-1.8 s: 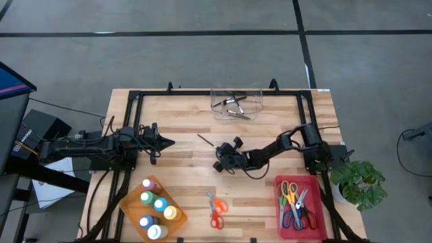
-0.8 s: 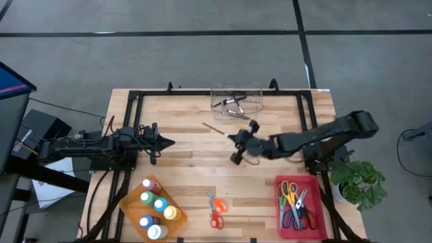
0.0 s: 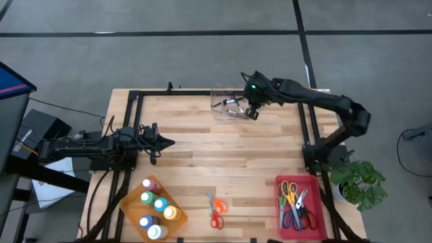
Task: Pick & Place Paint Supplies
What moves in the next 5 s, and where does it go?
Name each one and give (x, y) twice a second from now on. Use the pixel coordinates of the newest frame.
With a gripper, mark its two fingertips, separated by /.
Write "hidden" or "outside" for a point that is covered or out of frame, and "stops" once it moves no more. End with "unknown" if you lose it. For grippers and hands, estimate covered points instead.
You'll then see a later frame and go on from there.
thin paintbrush: (240, 97) (232, 98) stops
robot's right gripper: (248, 100)/(248, 100) (241, 97)/(241, 97) (241, 99)/(241, 99) (241, 100)/(242, 96) (232, 98)/(236, 90) (221, 145)/(226, 137) (224, 187)/(230, 179) (218, 198)/(223, 190) (215, 202)/(219, 194) (228, 195)/(231, 188) (247, 186)/(249, 177)

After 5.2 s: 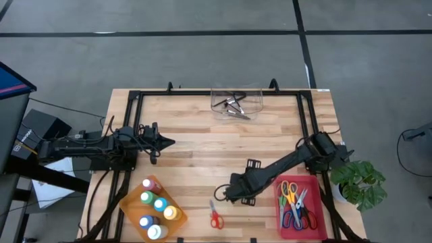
orange scissors: hidden hidden (237, 187) (238, 187) (239, 183) (260, 182) hidden hidden hidden (306, 211) (306, 211)
robot's right gripper: (248, 186)/(250, 176) (242, 186)/(243, 176) (244, 185)/(245, 179) (244, 182)/(244, 182) (243, 179)/(243, 178) (267, 181)/(267, 181) (298, 195)/(298, 195) (313, 215)/(313, 215) (309, 217)/(309, 217) (307, 213)/(309, 213) (278, 208)/(286, 203)

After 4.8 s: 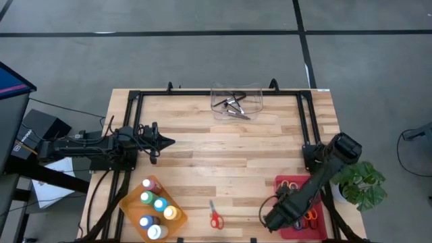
red scissors: (216, 217) (216, 217) (216, 217) hidden hidden hidden (253, 192) (290, 197) hidden hidden (304, 215)
robot's right gripper: (298, 213)/(304, 209) (244, 208)/(250, 202) (220, 218)/(224, 212) (222, 221)/(225, 215) (226, 209)/(226, 209) (233, 197)/(233, 197) (256, 192)/(256, 192) (304, 201)/(304, 201) (309, 218)/(309, 218) (310, 217)/(313, 216) (270, 195)/(273, 192)

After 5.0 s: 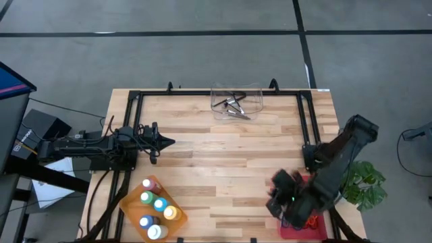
robot's right gripper: (270, 195)/(273, 192) (257, 133)/(258, 133) (268, 128)/(268, 128) (278, 133)/(278, 133) (271, 145)/(271, 145) stops

